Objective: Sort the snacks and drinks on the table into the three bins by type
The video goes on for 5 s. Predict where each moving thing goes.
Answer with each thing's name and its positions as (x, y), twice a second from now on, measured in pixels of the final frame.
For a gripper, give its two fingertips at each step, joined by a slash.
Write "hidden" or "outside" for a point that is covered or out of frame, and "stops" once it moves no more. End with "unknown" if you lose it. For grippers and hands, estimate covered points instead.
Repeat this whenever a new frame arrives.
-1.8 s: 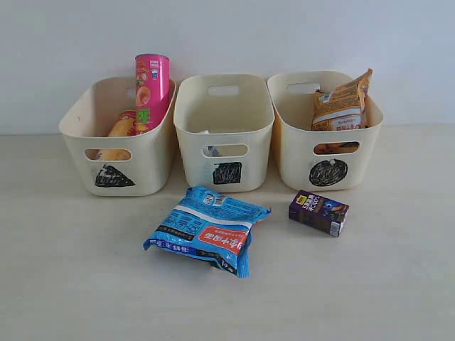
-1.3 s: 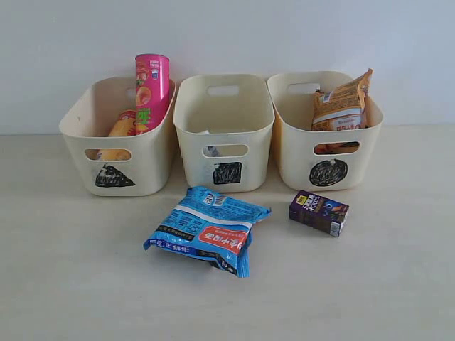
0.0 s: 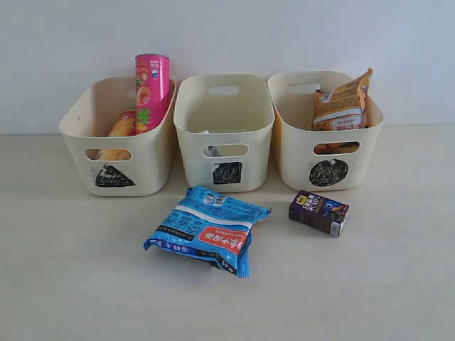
blue noodle packet: (208, 230) (208, 230) (208, 230) (208, 230) (208, 230) (208, 230) (208, 230) (209, 228) (210, 226) (230, 175) (297, 87)
robot's right gripper: outside outside (408, 37)/(409, 37) (298, 136)/(298, 136) (204, 157)/(246, 176) (221, 217)/(256, 249) (211, 221)/(239, 258) (199, 237)/(213, 253) (213, 233)/(215, 234) (225, 182)/(226, 183) (315, 78)/(315, 78)

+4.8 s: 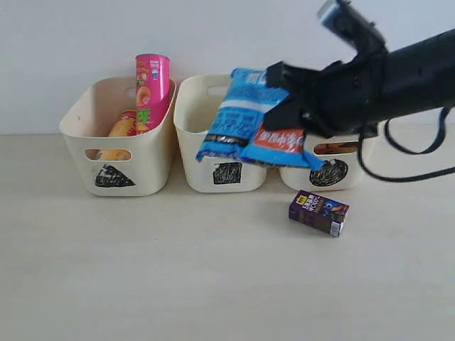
blue noodle packet: (257, 121) (355, 36) (340, 75) (301, 116) stops
purple juice carton: (318, 213) (318, 213) (318, 213) (318, 213) (318, 213) (318, 213) (318, 213) (318, 213) (316, 214) (314, 215) (299, 187)
robot's right gripper: (263, 123)/(264, 124) (352, 37)/(353, 37) (333, 77)/(334, 77) (315, 66)/(357, 68) (354, 82)/(355, 82) (378, 130)/(379, 130) (348, 228)/(351, 223) (327, 236)/(356, 203) (314, 243)/(340, 212) (318, 242)/(332, 224) (306, 214)/(325, 200)

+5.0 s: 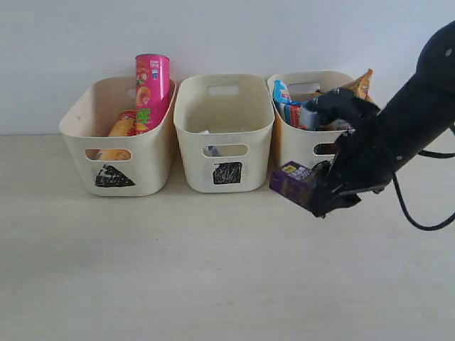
purple juice carton: (299, 187) (286, 73) (264, 80) (242, 87) (234, 116) (229, 152) stops
robot's right gripper: (306, 214)/(325, 200) (277, 100)/(304, 99) (237, 95)/(263, 90) (232, 109)/(256, 103) (222, 107)/(259, 98) (273, 75)/(274, 75) (416, 117)/(417, 117) outside outside stops

